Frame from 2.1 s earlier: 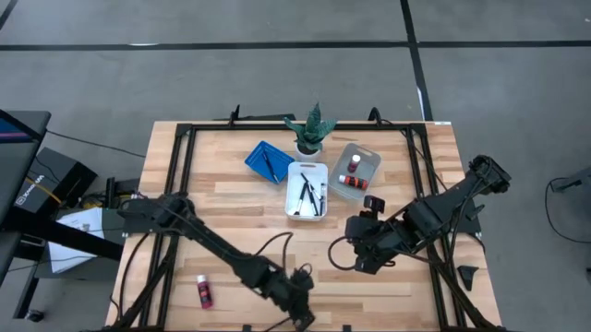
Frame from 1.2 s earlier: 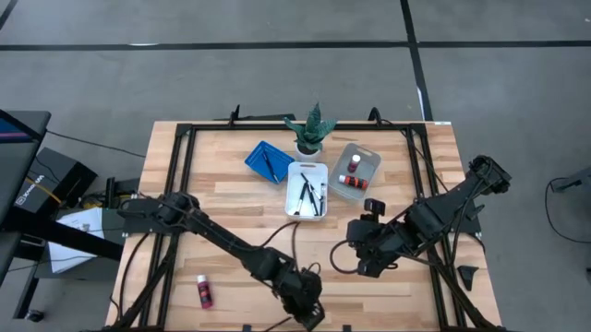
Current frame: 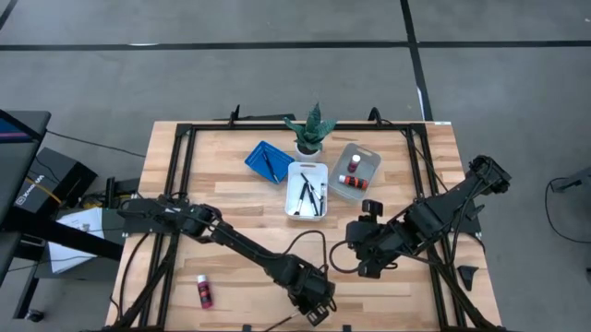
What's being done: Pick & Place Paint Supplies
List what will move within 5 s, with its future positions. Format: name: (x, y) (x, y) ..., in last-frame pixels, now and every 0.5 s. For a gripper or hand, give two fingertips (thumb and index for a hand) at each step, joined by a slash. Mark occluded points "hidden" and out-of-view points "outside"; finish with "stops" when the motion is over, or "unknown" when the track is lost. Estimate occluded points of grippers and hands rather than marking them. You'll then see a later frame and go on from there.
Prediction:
thin black paintbrush: (282, 322) (281, 322) (279, 321) (277, 316) (270, 306) (268, 303) (268, 303) (268, 303) (268, 303) (267, 302) (265, 294)
robot's left gripper: (305, 310)/(307, 313) (302, 312)/(304, 315) (304, 316)/(305, 319) (304, 315)/(304, 315) (293, 299)/(293, 299) (289, 268)/(289, 268) (289, 285)/(293, 293) (290, 293)/(293, 299) (287, 292)/(290, 298) (288, 291)/(289, 292) (285, 279)/(285, 279)

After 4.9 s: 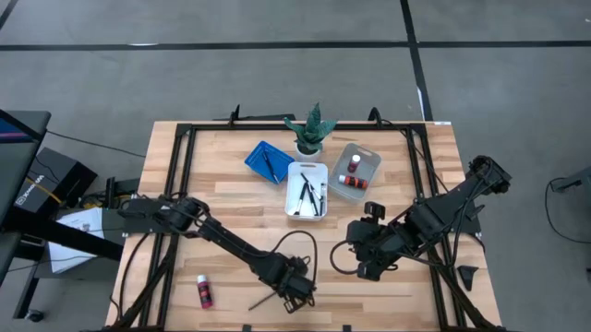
thin black paintbrush: (265, 299) (264, 275) (259, 228) (261, 188) (263, 148) (263, 153) (263, 159) (265, 162) (266, 163) stops
robot's left gripper: (285, 284)/(286, 284) (280, 256)/(280, 256) (260, 206)/(260, 206) (263, 151)/(263, 151) (258, 125)/(258, 125) (256, 138)/(256, 138) (253, 144)/(253, 144) (263, 153)/(263, 153) (261, 152)/(261, 152) (260, 154)/(261, 153) (260, 147)/(263, 143)
robot's right gripper: (350, 249)/(352, 236) (351, 248)/(353, 235) (352, 244)/(355, 231) (345, 219)/(351, 209) (343, 211)/(352, 204) (342, 208)/(351, 202) (340, 208)/(349, 202) stops

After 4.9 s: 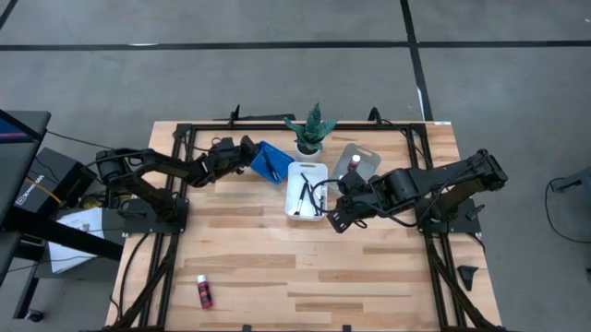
robot's left gripper: (260, 149)/(262, 145) (272, 159)/(273, 158) (278, 173)/(278, 173) (278, 172)/(278, 172) (281, 172)/(281, 172) (278, 177)/(278, 177) (276, 177)/(276, 177) (275, 162)/(275, 162) (272, 177)/(272, 177) (255, 211)/(255, 211) (216, 268)/(219, 270)

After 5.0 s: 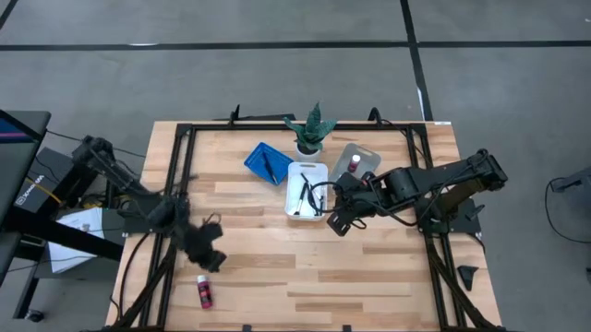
magenta paint bottle with white cap: (204, 291) (204, 291) (204, 291) hidden hidden (270, 241) (277, 225) (281, 219) stops
gloved human hand: outside outside outside outside outside (545, 152)/(548, 163) (534, 69)/(539, 77) outside outside outside outside
robot's left gripper: (216, 268)/(219, 270) (190, 295)/(202, 301) (194, 298)/(209, 304) (197, 294)/(212, 299) (208, 296)/(214, 300) (251, 264)/(255, 269) (285, 222)/(286, 229) stops
robot's right gripper: (334, 208)/(341, 199) (334, 213)/(340, 203) (333, 213)/(339, 203) (333, 214)/(338, 204) (333, 214)/(338, 204) (316, 213)/(321, 204) (299, 218)/(302, 206) (287, 221)/(290, 207) (276, 216)/(279, 203) (277, 218)/(280, 205) (278, 217)/(279, 211)

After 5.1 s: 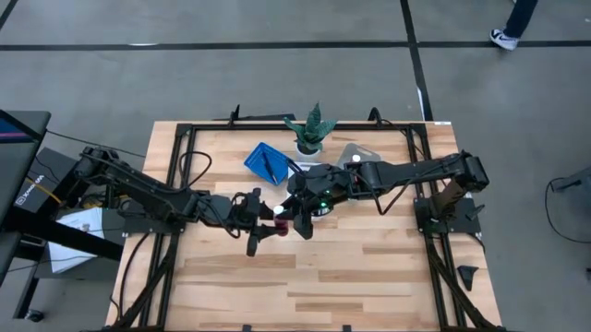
magenta paint bottle with white cap: (281, 220) hidden hidden (371, 172) (379, 175) (376, 171) (370, 164) (366, 162) (365, 164) stops
robot's left gripper: (287, 218)/(287, 227) (276, 231)/(276, 246) (269, 239)/(269, 253) (271, 235)/(271, 248) (272, 232)/(273, 244) (273, 231)/(274, 243) stops
robot's right gripper: (278, 217)/(279, 211) (279, 216)/(280, 210) (319, 193)/(323, 187) (371, 161)/(377, 157) (380, 167)/(386, 165) (377, 164)/(383, 161) (369, 156)/(375, 153) (363, 156)/(367, 153) (363, 161)/(367, 158) stops

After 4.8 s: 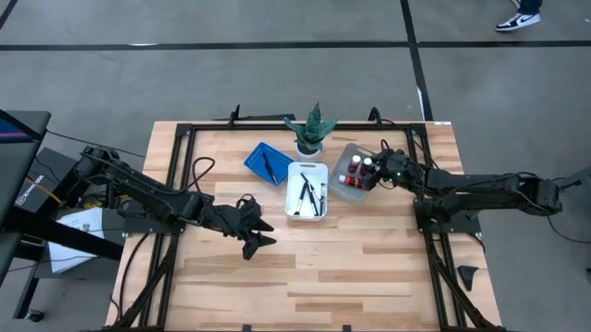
robot's left gripper: (274, 230)/(276, 241) (274, 230)/(276, 241) (275, 216)/(279, 227) (278, 201)/(283, 212) (285, 200)/(285, 201) (284, 214)/(284, 214) (249, 205)/(249, 205) (242, 200)/(242, 200) (236, 206)/(236, 206) stops
robot's right gripper: (363, 164)/(369, 159) (360, 159)/(369, 154) (366, 160)/(370, 154) (366, 199)/(366, 199) (375, 200)/(375, 200) (386, 195)/(386, 195) (385, 192)/(385, 192) (388, 181)/(388, 181) stops

